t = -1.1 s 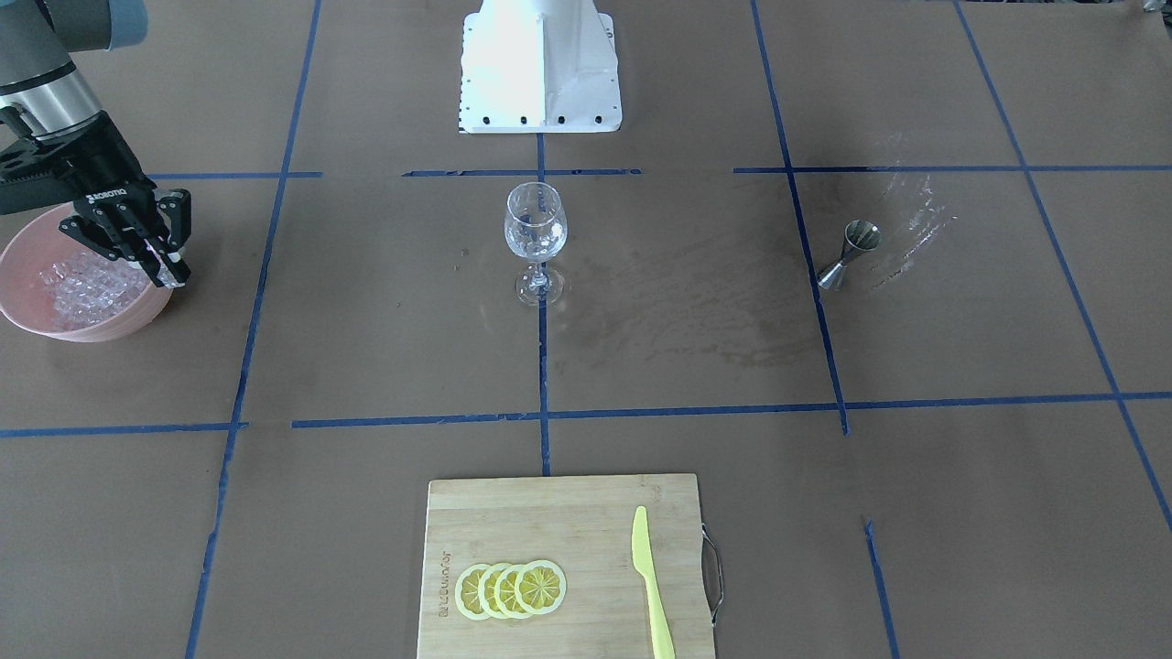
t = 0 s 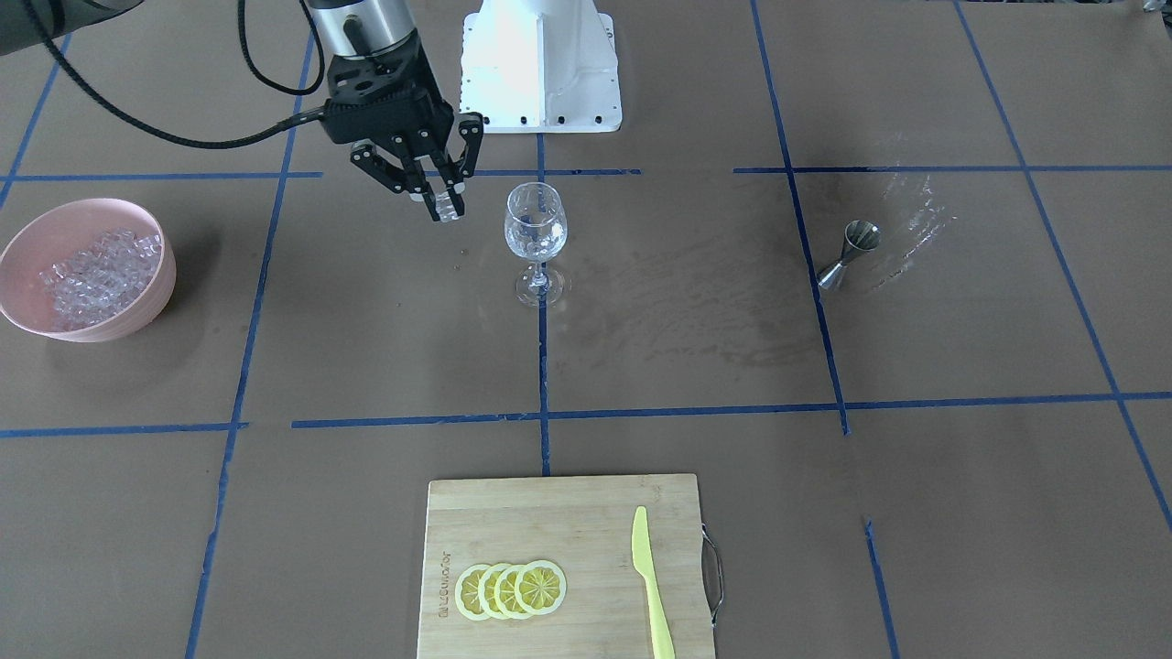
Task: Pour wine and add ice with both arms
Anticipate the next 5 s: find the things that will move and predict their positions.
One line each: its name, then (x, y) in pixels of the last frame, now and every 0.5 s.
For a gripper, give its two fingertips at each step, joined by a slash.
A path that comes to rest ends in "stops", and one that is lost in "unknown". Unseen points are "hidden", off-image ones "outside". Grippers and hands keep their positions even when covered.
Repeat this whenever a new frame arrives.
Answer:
clear ice cube: (447, 210) (501, 185) (516, 184) (525, 190) (530, 215) (535, 236) stops
robot's right gripper: (459, 214)/(440, 219) (518, 186)/(500, 190) (536, 181)/(519, 185) (539, 191)/(520, 195) (545, 190)/(527, 194) (560, 183)/(511, 194) (543, 187)/(464, 201) (383, 249)/(295, 262) (83, 281)/outside outside outside

